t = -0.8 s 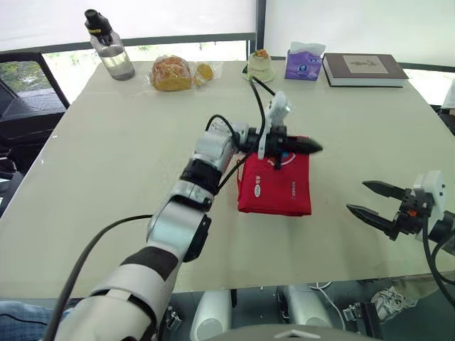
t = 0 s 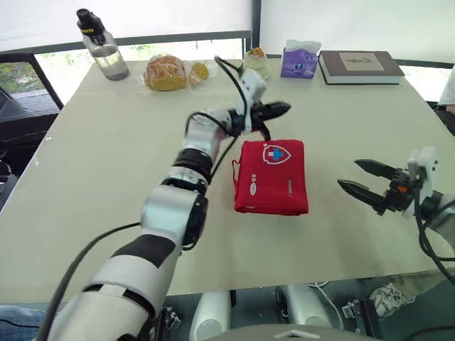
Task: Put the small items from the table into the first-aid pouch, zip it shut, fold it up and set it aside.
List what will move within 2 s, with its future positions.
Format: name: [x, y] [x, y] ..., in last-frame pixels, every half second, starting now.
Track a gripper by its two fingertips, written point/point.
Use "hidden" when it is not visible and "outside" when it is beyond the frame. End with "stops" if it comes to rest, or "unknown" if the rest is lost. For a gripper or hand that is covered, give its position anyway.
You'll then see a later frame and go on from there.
red first-aid pouch: [272, 176] [272, 176] [272, 176] [297, 143] [345, 110]
left gripper: [287, 104]/[291, 107] [256, 125]/[260, 140] [225, 145]/[229, 173] [216, 128]/[223, 165] [225, 99]/[240, 134]
right gripper: [354, 161]/[337, 180] [323, 170]/[314, 183] [292, 178]/[290, 185] [302, 152]/[302, 157] [347, 115]/[344, 120]

